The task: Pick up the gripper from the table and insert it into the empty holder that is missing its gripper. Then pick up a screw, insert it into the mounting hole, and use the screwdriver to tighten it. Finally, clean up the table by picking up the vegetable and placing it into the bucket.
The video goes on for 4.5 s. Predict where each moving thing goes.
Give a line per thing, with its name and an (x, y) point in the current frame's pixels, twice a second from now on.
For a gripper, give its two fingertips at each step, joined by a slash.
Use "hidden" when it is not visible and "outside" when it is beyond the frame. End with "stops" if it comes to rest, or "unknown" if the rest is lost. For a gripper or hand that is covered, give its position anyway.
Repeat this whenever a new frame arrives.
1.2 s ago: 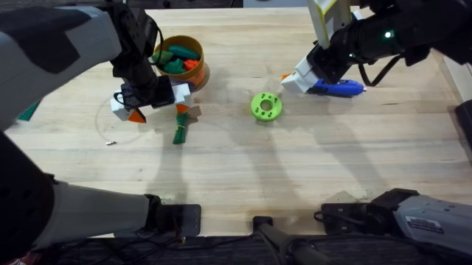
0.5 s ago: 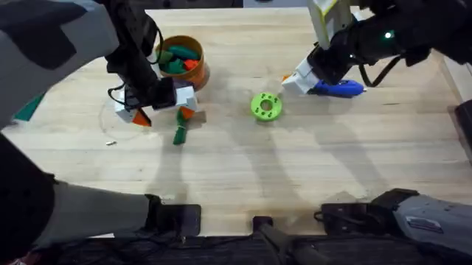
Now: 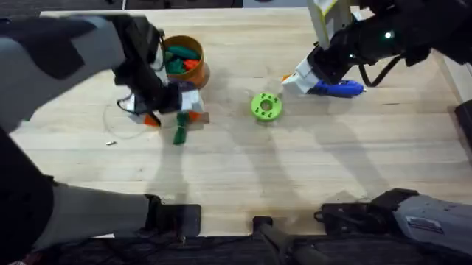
green toy vegetable bundle: (181, 127) (182, 126) (181, 107) (178, 51) (185, 55) (186, 60) stops
left gripper: (159, 126)/(192, 121) (170, 128)/(188, 124) (175, 111)/(182, 109) (172, 50)/(179, 48) (170, 56)/(199, 50) (167, 55)/(204, 48) (165, 50)/(205, 43) (164, 51)/(204, 43) (159, 59)/(198, 50) (151, 72)/(190, 64)
right gripper: (282, 79)/(316, 45) (282, 79)/(316, 45) (282, 79)/(316, 45) (282, 79)/(316, 45) (282, 79)/(316, 45) (282, 79)/(316, 45) (282, 79)/(316, 45) (284, 80)/(319, 45) (296, 82)/(336, 48) (308, 84)/(353, 54)

